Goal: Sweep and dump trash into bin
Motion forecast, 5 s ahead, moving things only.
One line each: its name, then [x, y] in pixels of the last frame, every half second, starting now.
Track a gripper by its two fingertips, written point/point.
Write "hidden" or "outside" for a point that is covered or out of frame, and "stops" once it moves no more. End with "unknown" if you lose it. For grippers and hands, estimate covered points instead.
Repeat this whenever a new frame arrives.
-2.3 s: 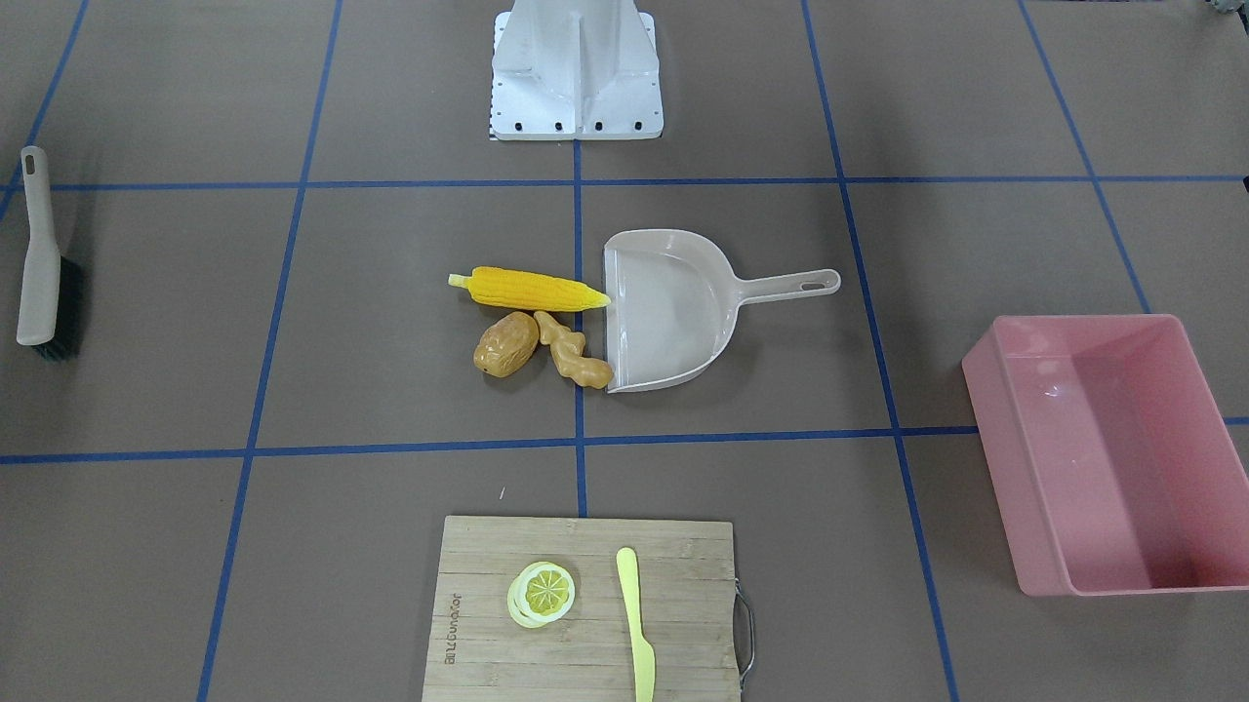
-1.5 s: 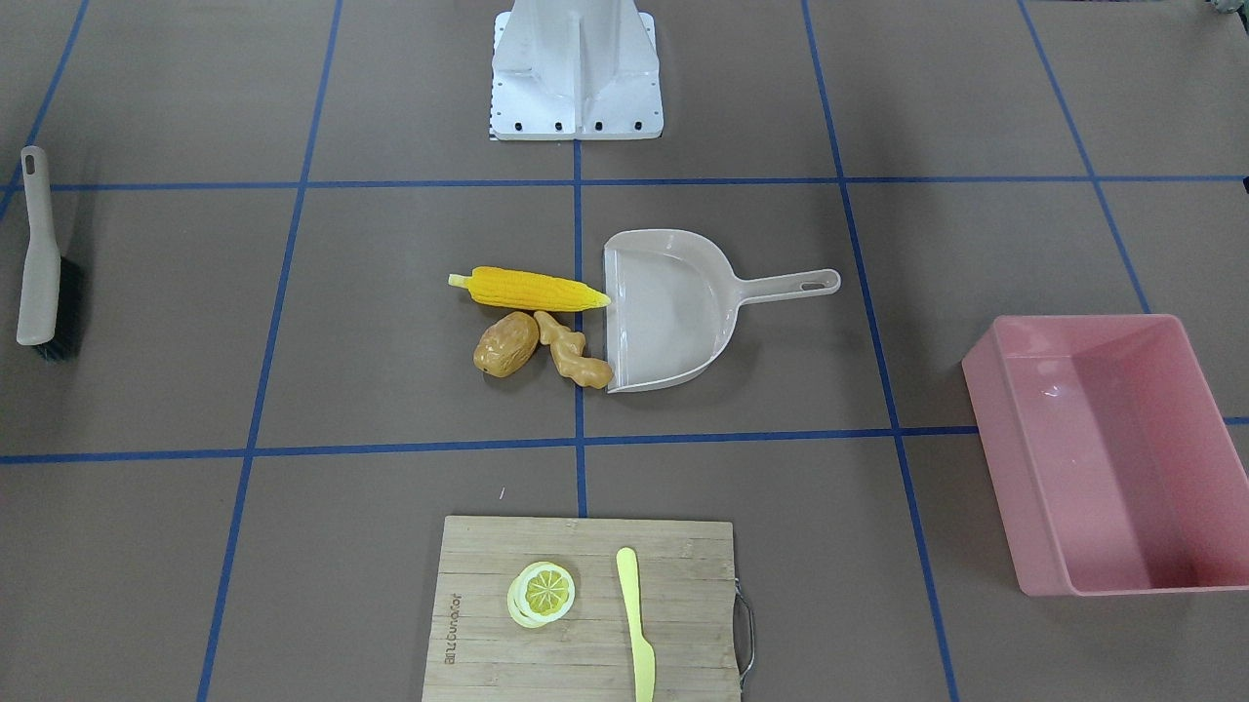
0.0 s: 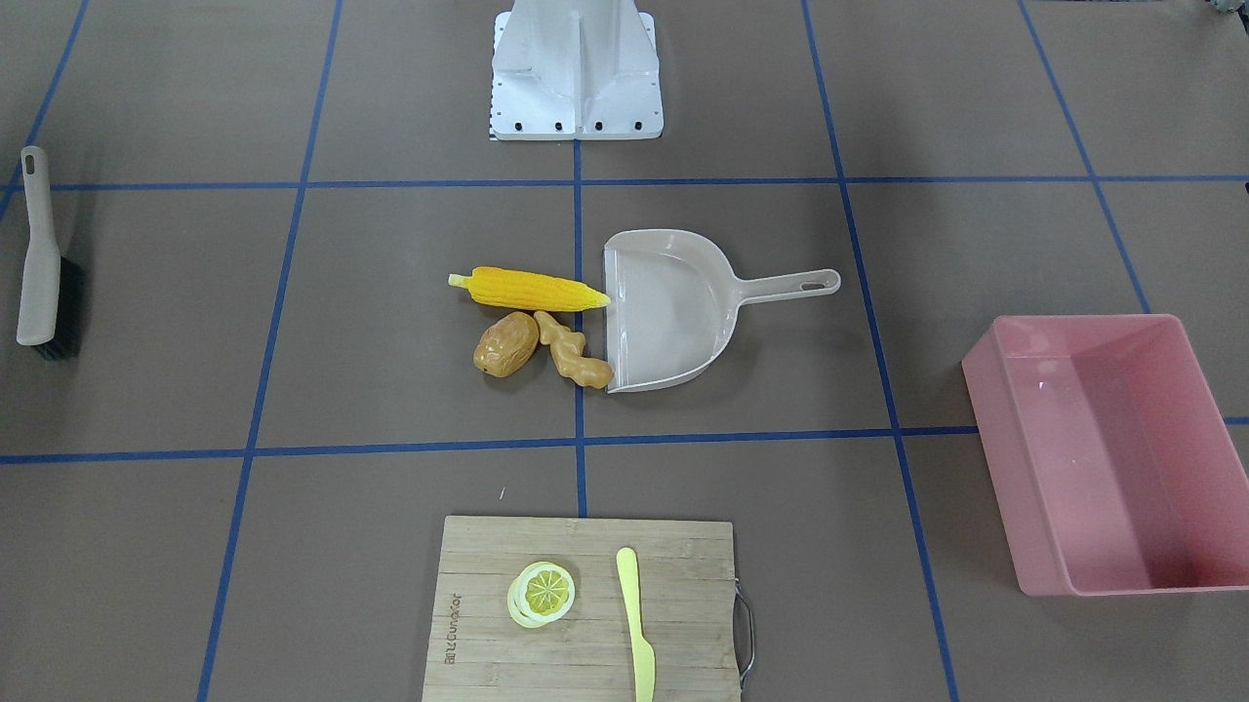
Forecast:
robot's left gripper: outside/[1247, 194] outside/[1218, 219] [1178, 293]/[1099, 256] [1056, 313]/[984, 259] [960, 308]/[900, 245] [853, 287]/[810, 216] [837, 279]/[803, 207] [856, 288]/[830, 219] [827, 283]/[811, 220] [778, 285]/[764, 227] [766, 289]/[746, 228]
robot's right gripper: outside outside outside outside outside outside outside outside [34, 173]/outside [57, 182]/outside [73, 193]/[20, 204]

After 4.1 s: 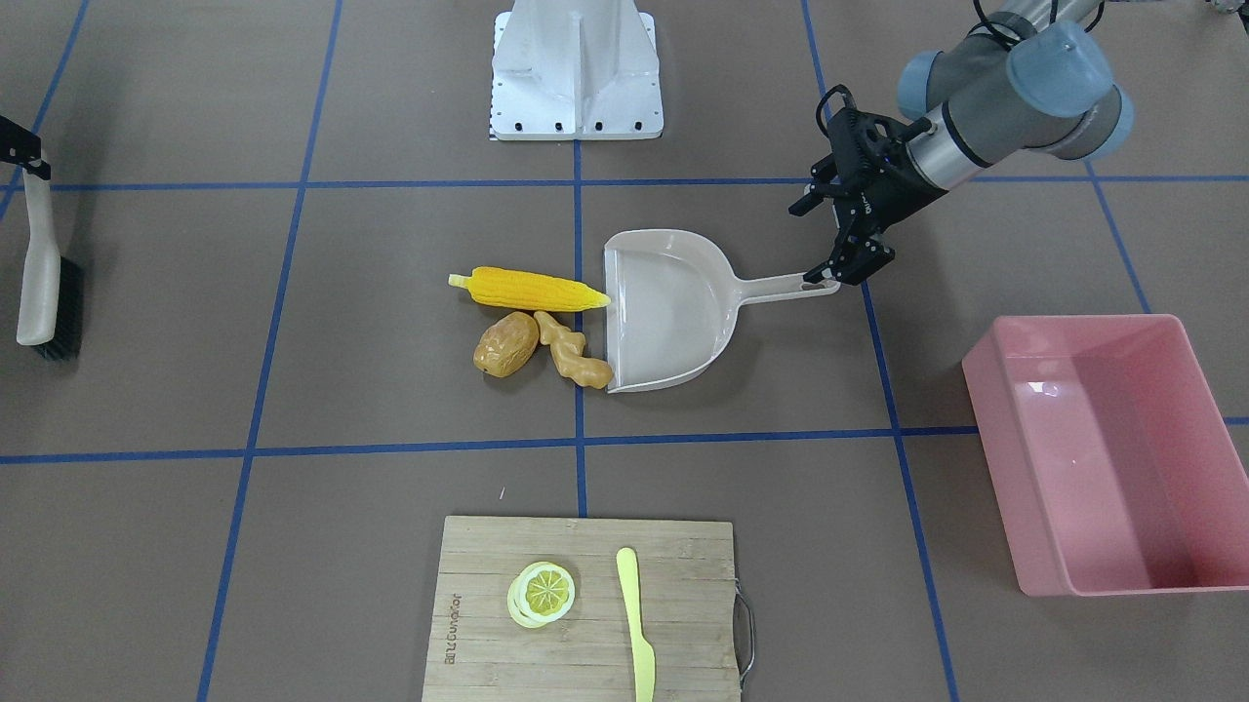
white brush with black bristles: [45, 275] [45, 275] [45, 275] [61, 268] [93, 253] [226, 251] [352, 250] [400, 250] [455, 254] [509, 258] [560, 260]
yellow corn cob: [531, 291] [531, 291] [531, 291] [531, 291] [531, 291] [531, 291] [531, 291] [535, 291] [569, 295] [603, 299] [636, 303]
brown potato: [505, 345] [505, 345] [505, 345] [505, 345] [505, 345] [505, 345] [505, 345] [508, 345] [533, 347] [557, 349] [581, 351]
tan ginger root: [572, 355] [572, 355] [572, 355] [572, 355] [572, 355] [572, 355] [572, 355] [573, 356] [587, 363] [600, 370] [613, 376]
robot's left gripper: [808, 279]/[794, 218] [774, 286]/[760, 227] [764, 293]/[743, 232] [774, 314]/[755, 255] [772, 318]/[755, 261] [763, 314]/[747, 259] [757, 312]/[743, 260] [747, 314]/[732, 262] stops
robot's right gripper: [44, 174]/outside [62, 186]/outside [72, 194]/[26, 204] [67, 193]/[49, 197] [127, 170]/[108, 175] [261, 172]/[243, 175] [375, 169]/[357, 172] [439, 182]/[421, 184] [493, 200]/[475, 200] [541, 198]/[523, 197] [580, 190]/[562, 190]

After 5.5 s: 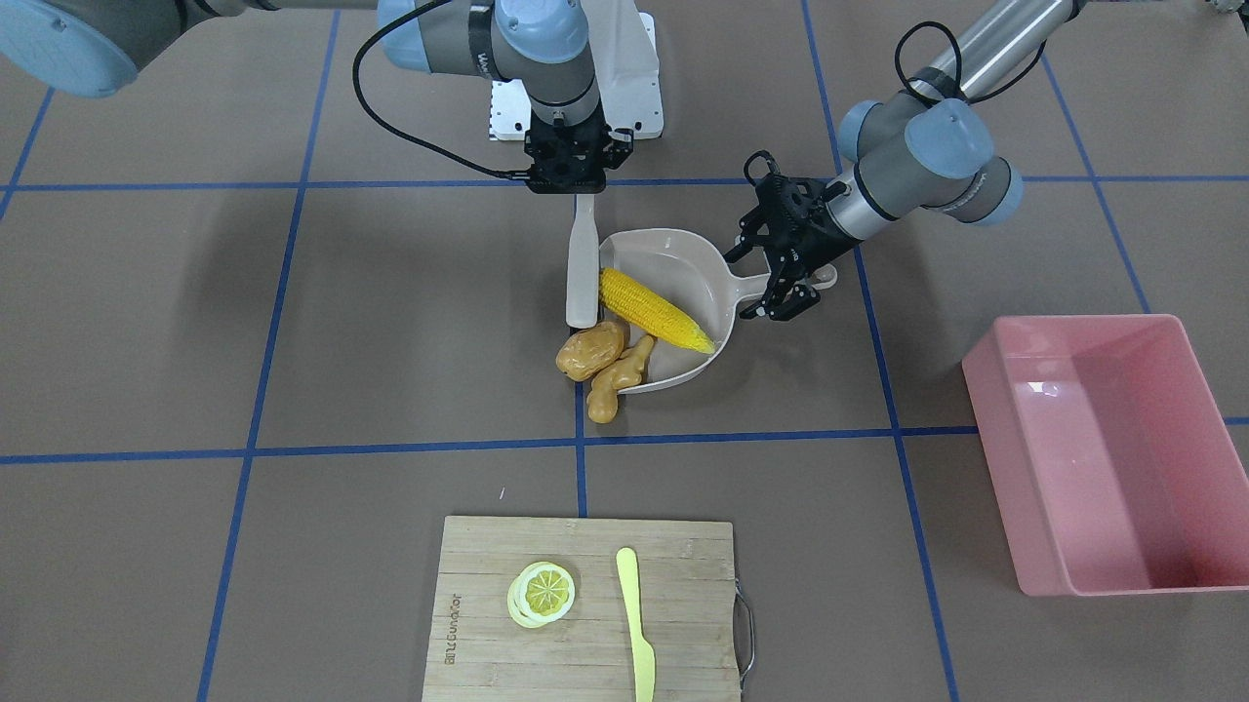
white brush with black bristles: [584, 250] [556, 230] [531, 217] [536, 272] [541, 318] [546, 350] [564, 353] [594, 327] [617, 304] [603, 291] [577, 282]
brown potato: [591, 349] [593, 346] [595, 343] [598, 343] [599, 343] [598, 343] [608, 336] [628, 321] [642, 314] stops
tan ginger root: [617, 378] [619, 378] [621, 378] [621, 378] [621, 378] [621, 378] [630, 372] [649, 361] stops
robot's right gripper: [615, 177]/[597, 178] [593, 146]/[575, 146] [541, 134]/[522, 135] [528, 190]/[509, 194] [505, 251]/[486, 256] [519, 292]/[500, 296] [538, 272]/[520, 278] [566, 242]/[549, 249] [591, 220]/[574, 227] [602, 210]/[585, 216] [582, 197]/[563, 203]

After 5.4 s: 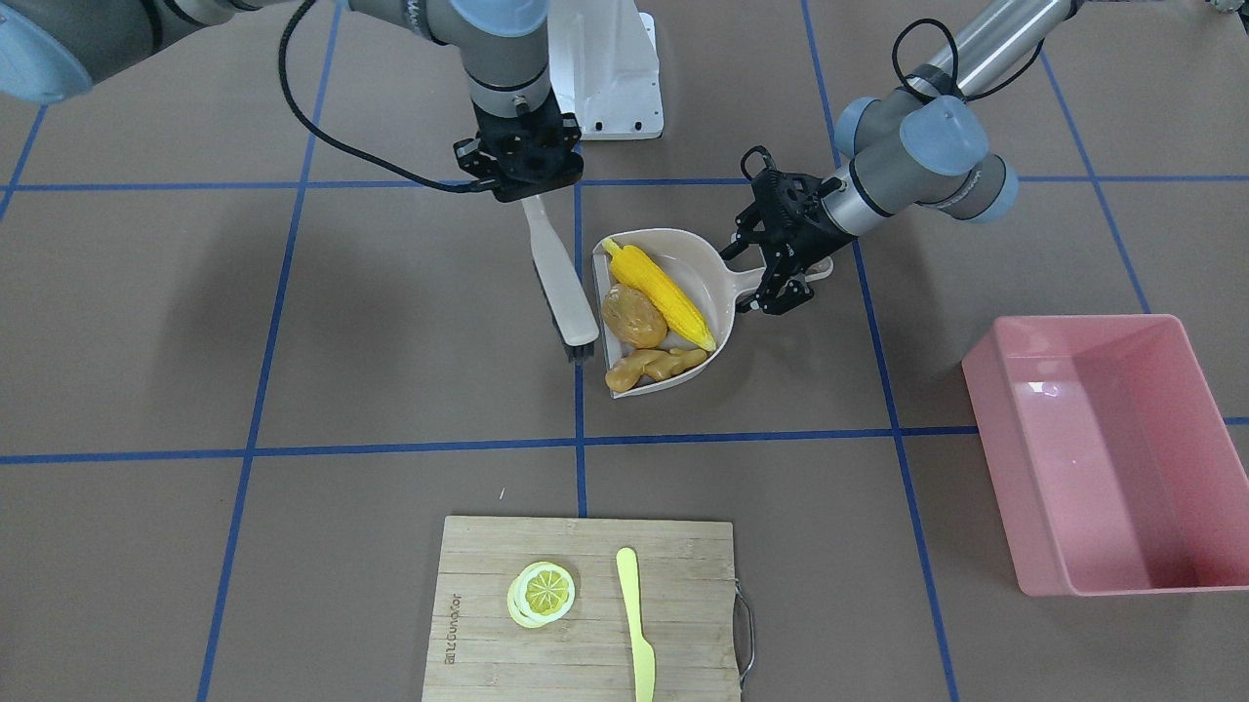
white brush with black bristles: [558, 275] [362, 317] [180, 318] [68, 312] [20, 304] [7, 305] [18, 312] [24, 313] [27, 311] [29, 306] [32, 301]
white dustpan: [673, 304] [670, 302] [667, 302] [662, 298] [656, 288] [659, 296] [668, 315] [687, 328] [710, 339] [728, 351] [743, 363]
yellow corn cob: [658, 291] [652, 291] [649, 289] [644, 283] [636, 273] [638, 279] [648, 297] [665, 307] [686, 314] [700, 325] [713, 338]
brown potato: [632, 316] [629, 316] [625, 315] [619, 309] [612, 300] [617, 307] [632, 325] [657, 338] [687, 347] [707, 361] [724, 376]
tan ginger root: [654, 367] [650, 365] [647, 365] [644, 361] [640, 354] [654, 363] [682, 383] [718, 397] [758, 407] [784, 419] [805, 433]
robot's left gripper: [736, 309]/[722, 261] [733, 304]/[721, 267] [728, 296]/[721, 275] [727, 295]/[721, 274] [721, 280]/[714, 258] [727, 282]/[715, 260] [744, 296]/[728, 275] [765, 297]/[744, 276] [784, 300]/[760, 280] [813, 314]/[784, 295] [820, 323]/[790, 305]
robot's right gripper: [519, 187]/[498, 192] [360, 222]/[337, 225] [196, 229]/[173, 229] [69, 199]/[45, 198] [32, 204]/[10, 204] [30, 216]/[8, 216] [43, 227]/[23, 228] [52, 224]/[32, 226] [53, 223]/[33, 224] [53, 223]/[31, 224] [69, 217]/[9, 221]

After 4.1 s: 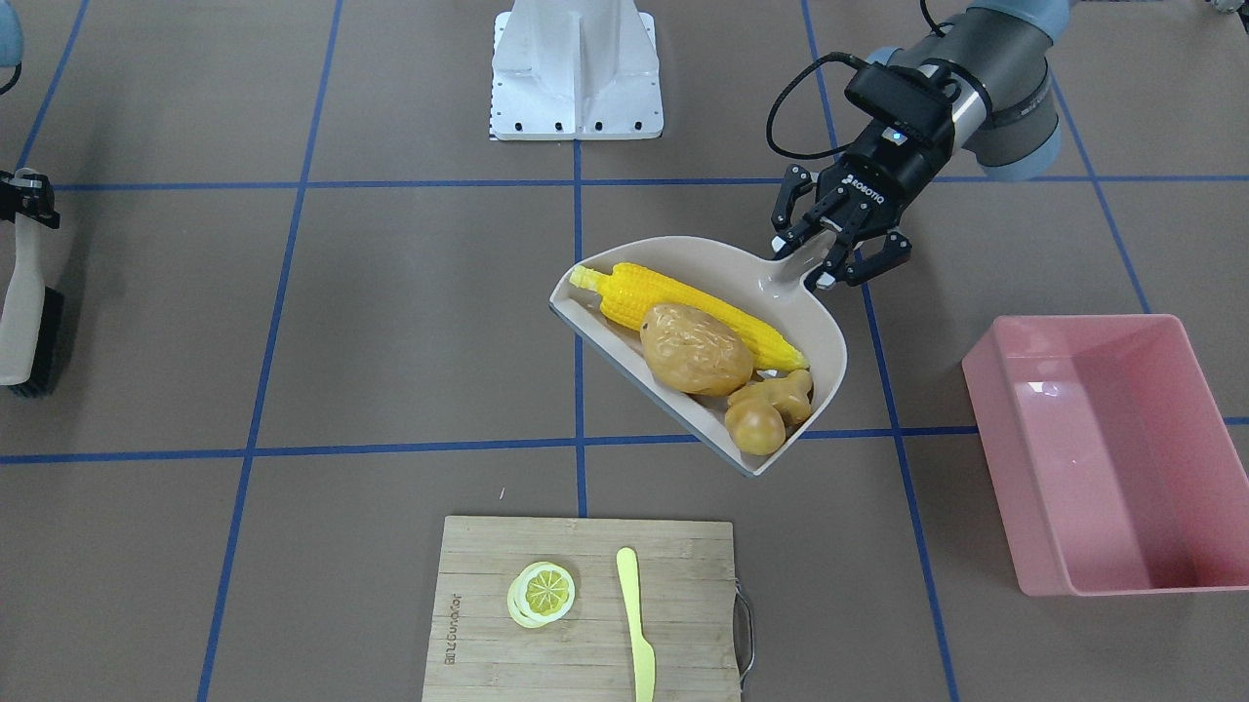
white dustpan: [716, 341] [732, 354] [747, 367] [786, 373] [893, 362] [1001, 350] [1087, 343] [1094, 349] [1091, 350] [1104, 344] [1137, 330]
yellow corn cob: [691, 316] [704, 329] [716, 341] [758, 351] [886, 353] [1014, 355] [1117, 374] [1132, 449] [1151, 468] stops
brown potato: [695, 349] [712, 365] [729, 380] [775, 392] [912, 394] [1048, 396] [1147, 418] [1108, 506] [1089, 528] [1079, 541] [1077, 542]
tan ginger root: [769, 409] [789, 423] [810, 436] [853, 445] [967, 438] [1080, 431] [1169, 425] hidden hidden [1056, 439] [1058, 457]
robot's left gripper: [793, 304]/[767, 284] [816, 316]/[786, 298] [820, 325]/[790, 307] [834, 332]/[802, 314] [877, 335]/[847, 318] [970, 309]/[948, 295] [1054, 273]/[1050, 262] [1041, 266]/[1056, 262] [1036, 263]/[1057, 261] [1037, 260]/[1057, 257] [1076, 246]/[1096, 237]
robot's right gripper: [53, 223]/[33, 224] [58, 222]/[24, 224] [70, 215]/[2, 220] [2, 218]/outside outside outside outside stops

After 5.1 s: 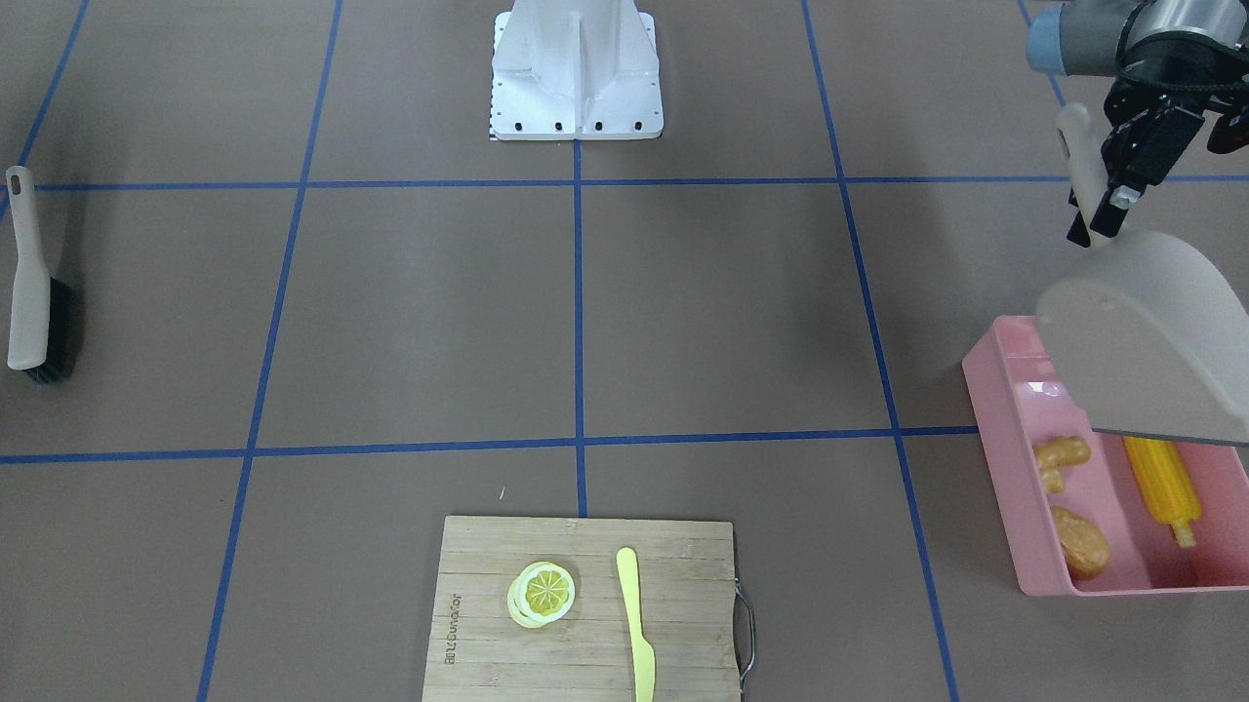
white dustpan: [1144, 328] [1121, 324] [1098, 321] [1073, 324] [1020, 328] [954, 332] [888, 335] [772, 320] [710, 310] [676, 305] [663, 310]
robot's left gripper: [1079, 244]/[1100, 235] [1072, 244]/[1090, 235] [1062, 253]/[1062, 238] [1046, 257]/[1027, 238] [1048, 270]/[1015, 255] [1038, 287]/[1005, 279] [976, 303]/[951, 290] [854, 305]/[843, 285] [763, 304]/[758, 282] [743, 304]/[740, 281] [731, 311]/[728, 288]

